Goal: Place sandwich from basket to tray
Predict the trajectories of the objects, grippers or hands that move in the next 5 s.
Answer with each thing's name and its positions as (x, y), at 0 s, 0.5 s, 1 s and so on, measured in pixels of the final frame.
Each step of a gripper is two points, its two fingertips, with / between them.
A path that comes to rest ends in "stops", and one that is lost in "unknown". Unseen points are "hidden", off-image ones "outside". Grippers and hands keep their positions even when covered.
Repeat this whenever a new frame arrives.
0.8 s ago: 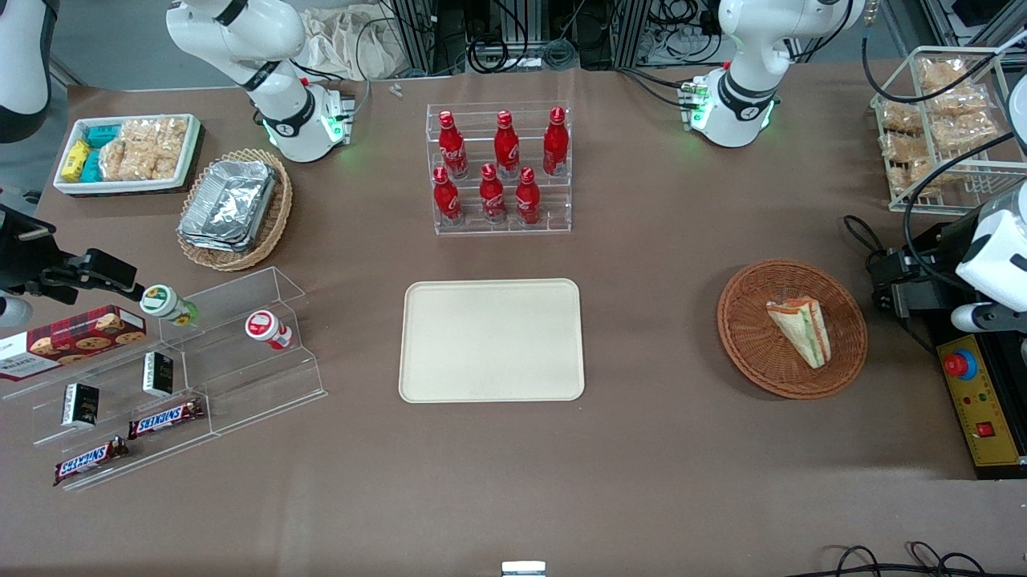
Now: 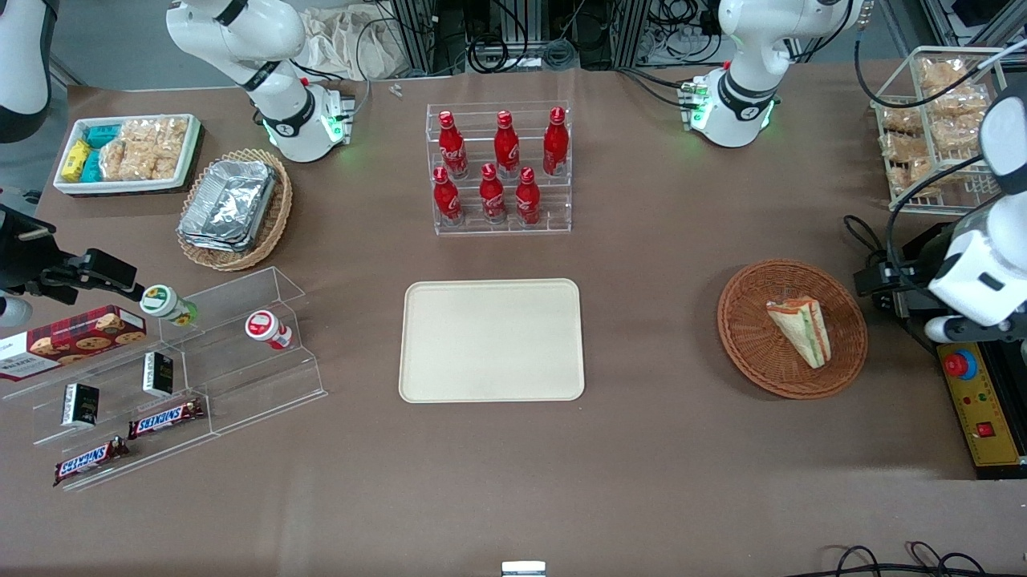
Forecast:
triangular sandwich: (801, 329) (801, 329) (801, 329) (801, 329) (801, 329) (804, 322) (824, 303) (793, 287) hidden hidden hidden
gripper: (859, 293)/(922, 288) (818, 301)/(870, 294) (799, 313)/(844, 301) (790, 321)/(830, 309) (790, 331)/(820, 320) (803, 330)/(813, 325) (831, 304)/(838, 301) (810, 291)/(818, 288) (684, 278)/(697, 277) (583, 301)/(594, 301) (551, 323)/(561, 323)

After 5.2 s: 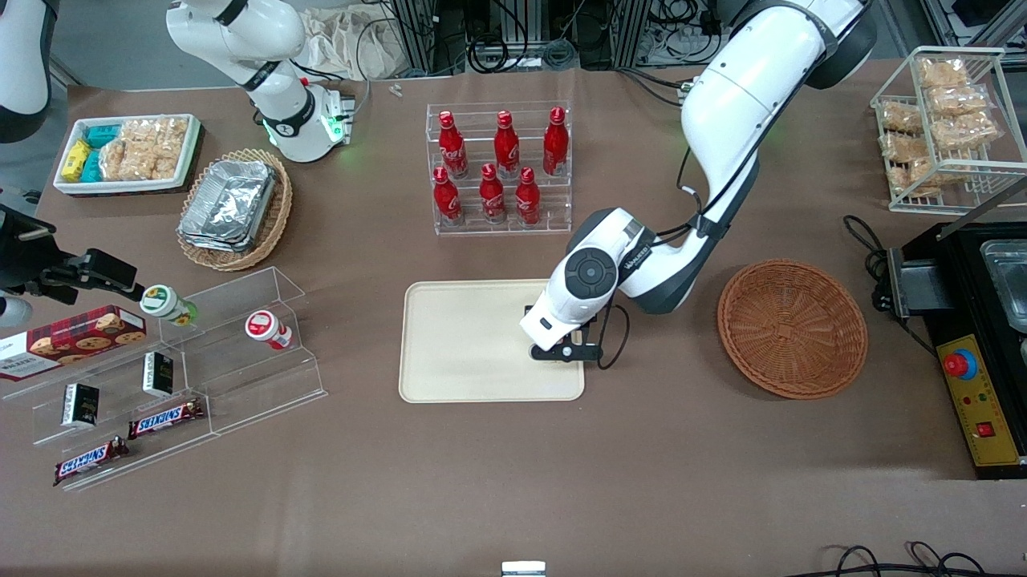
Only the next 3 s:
gripper: (548, 325)/(559, 325) (545, 322)/(586, 320) (673, 307)/(728, 302) (792, 295)/(853, 285) (802, 284)/(863, 272) (828, 281)/(892, 271) (851, 283)/(915, 276)

